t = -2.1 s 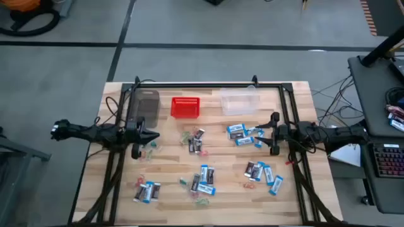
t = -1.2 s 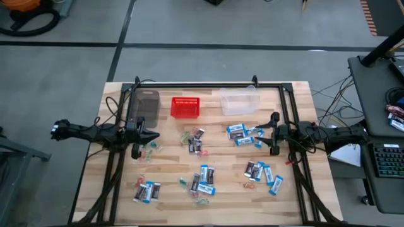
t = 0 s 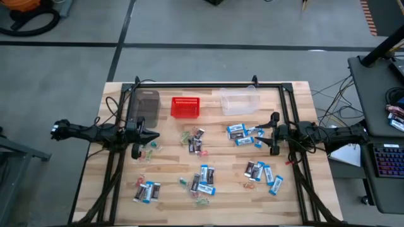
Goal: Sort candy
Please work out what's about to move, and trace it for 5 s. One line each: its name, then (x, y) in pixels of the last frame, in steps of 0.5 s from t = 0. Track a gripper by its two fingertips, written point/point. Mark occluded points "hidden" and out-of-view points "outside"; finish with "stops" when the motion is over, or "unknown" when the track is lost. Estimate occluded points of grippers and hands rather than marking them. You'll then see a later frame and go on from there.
robot's left gripper: (159, 136)/(159, 136) (159, 136)/(159, 136) (159, 136)/(159, 136) (159, 136)/(159, 136) (148, 123)/(148, 123) (148, 125)/(148, 125) (174, 135)/(174, 135) (176, 149)/(176, 149) (180, 151)/(181, 153) (182, 140)/(184, 147) (183, 143)/(184, 146)
robot's right gripper: (254, 138)/(254, 129) (254, 138)/(254, 129) (254, 138)/(254, 129) (254, 138)/(254, 129) (254, 131)/(255, 124) (257, 127)/(256, 121) (254, 128)/(256, 121) stops

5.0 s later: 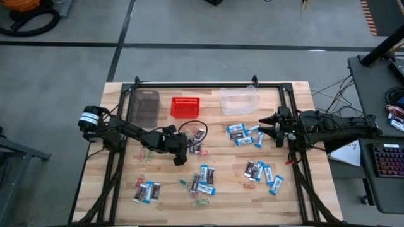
green wrapped candy: (187, 136) (186, 138) (184, 134) (184, 126) (184, 119) (184, 112) stops
dark brown candy bar: (192, 146) (194, 153) stops
robot's left gripper: (183, 143)/(184, 146) (184, 149)/(184, 149) (183, 146)/(183, 146) (180, 111)/(180, 111) (179, 108)/(180, 108) (180, 109)/(183, 112) (190, 119)/(192, 122) (197, 136)/(197, 140) stops
robot's right gripper: (255, 130)/(256, 123) (255, 130)/(256, 123) (255, 130)/(256, 123) (254, 130)/(255, 124) (253, 131)/(255, 124) (253, 127)/(255, 121) (247, 133)/(249, 126) (243, 140)/(244, 132) (245, 144)/(245, 136) (243, 145)/(243, 137) (243, 142)/(243, 142)

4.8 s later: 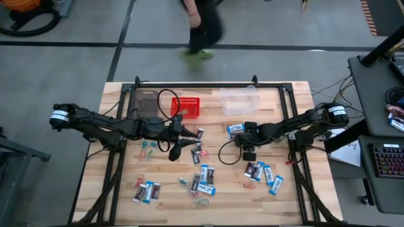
robot's left gripper: (198, 137)/(197, 142) (198, 137)/(197, 141) (198, 137)/(198, 141) (197, 137)/(197, 141) (197, 138)/(197, 142) (188, 148)/(189, 151) (169, 175)/(170, 177) (155, 191)/(157, 192) (151, 193)/(153, 195) (147, 183)/(153, 187) (149, 184)/(152, 186)
robot's right gripper: (243, 144)/(243, 140) (239, 142)/(240, 141) (230, 113)/(230, 112) (236, 99)/(236, 98) (234, 102)/(236, 97) (232, 108)/(234, 104) (229, 118)/(230, 113) stops

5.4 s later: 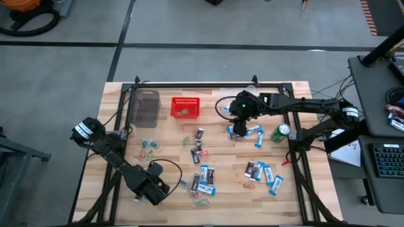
blue and white candy bar: (148, 192) (169, 179) (190, 167) (198, 163) (204, 160) (209, 158) (212, 152) hidden hidden hidden (246, 104)
robot's left gripper: (154, 182)/(154, 182) (171, 163)/(171, 163) (194, 162)/(194, 162) (203, 161)/(203, 161) (209, 157)/(209, 157) (211, 156)/(211, 156) (211, 153)/(210, 156) (195, 148)/(195, 152) (192, 150)/(192, 154) (191, 151)/(192, 155) (192, 152)/(193, 160)
robot's right gripper: (230, 121)/(231, 116) (225, 122)/(226, 117) (214, 141)/(213, 135) (208, 154)/(206, 147) (210, 161)/(207, 152) (209, 159)/(207, 154) (209, 156)/(209, 156) (231, 108)/(232, 107) (242, 98)/(245, 97) (236, 105)/(242, 101) (229, 126)/(233, 121)

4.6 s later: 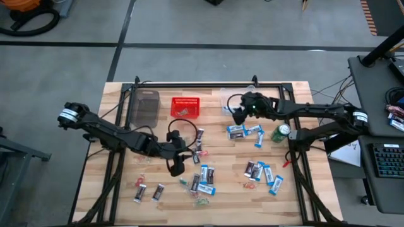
robot's right gripper: (233, 110)/(239, 105) (229, 130)/(232, 124) (229, 136)/(231, 129) stops

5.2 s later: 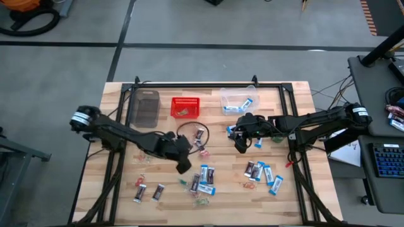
dark brown candy bar: (189, 150) hidden hidden hidden hidden hidden hidden hidden hidden (146, 117) (146, 117)
dark brown candy bar: hidden hidden hidden hidden hidden (237, 135) hidden hidden hidden (211, 143) (205, 145)
robot's left gripper: (186, 152)/(186, 152) (155, 118)/(155, 118) (143, 109)/(143, 109) (142, 107)/(146, 110) (173, 127)/(173, 131) (180, 129)/(180, 132) (181, 127)/(181, 131) (184, 125)/(184, 129) (188, 127)/(188, 130) (192, 136)/(192, 141) (202, 138)/(201, 146)
robot's right gripper: (229, 137)/(231, 130) (228, 136)/(231, 130) (228, 136)/(231, 130) (228, 136)/(231, 130) (231, 142)/(233, 136) (244, 138)/(246, 131) (238, 141)/(238, 134) (237, 138)/(238, 132) (236, 137)/(236, 137) (217, 145)/(217, 144) (207, 147)/(207, 147)

